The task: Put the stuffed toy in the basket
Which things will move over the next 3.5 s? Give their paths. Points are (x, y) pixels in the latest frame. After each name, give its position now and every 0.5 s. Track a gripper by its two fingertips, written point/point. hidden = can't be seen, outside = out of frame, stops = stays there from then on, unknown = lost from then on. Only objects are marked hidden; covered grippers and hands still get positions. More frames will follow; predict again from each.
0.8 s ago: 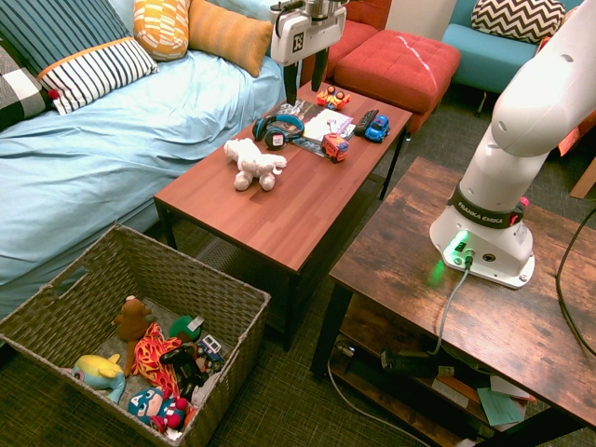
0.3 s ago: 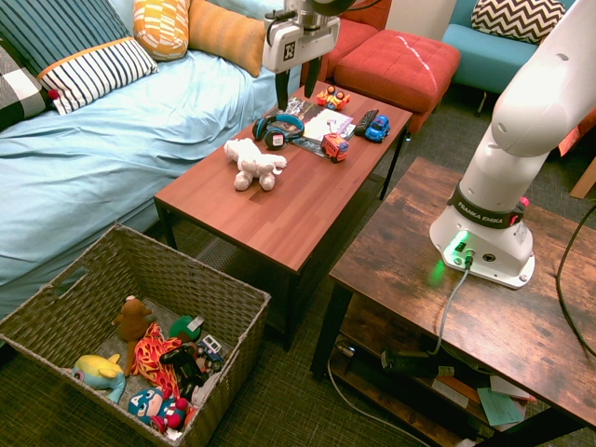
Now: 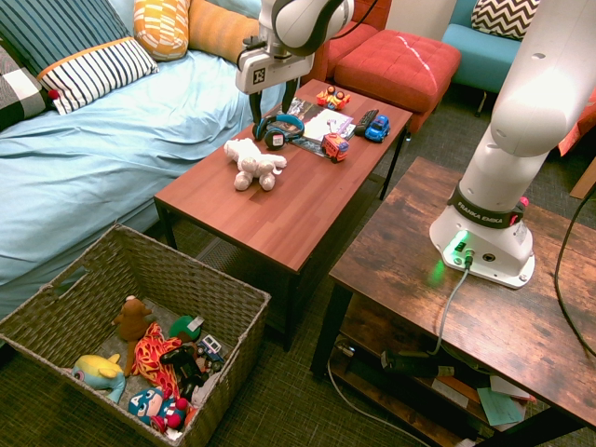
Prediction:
white stuffed animal: (254, 164) (254, 164) (254, 164) (255, 164) (256, 164) (251, 162) (222, 166) (190, 237)
robot gripper: (258, 125)/(285, 112) (242, 141)/(269, 130) (236, 154)/(263, 143) (236, 162)/(259, 151) (240, 165)/(258, 155) (238, 160)/(249, 152) (207, 164)/(217, 155) (171, 235)/(181, 224)

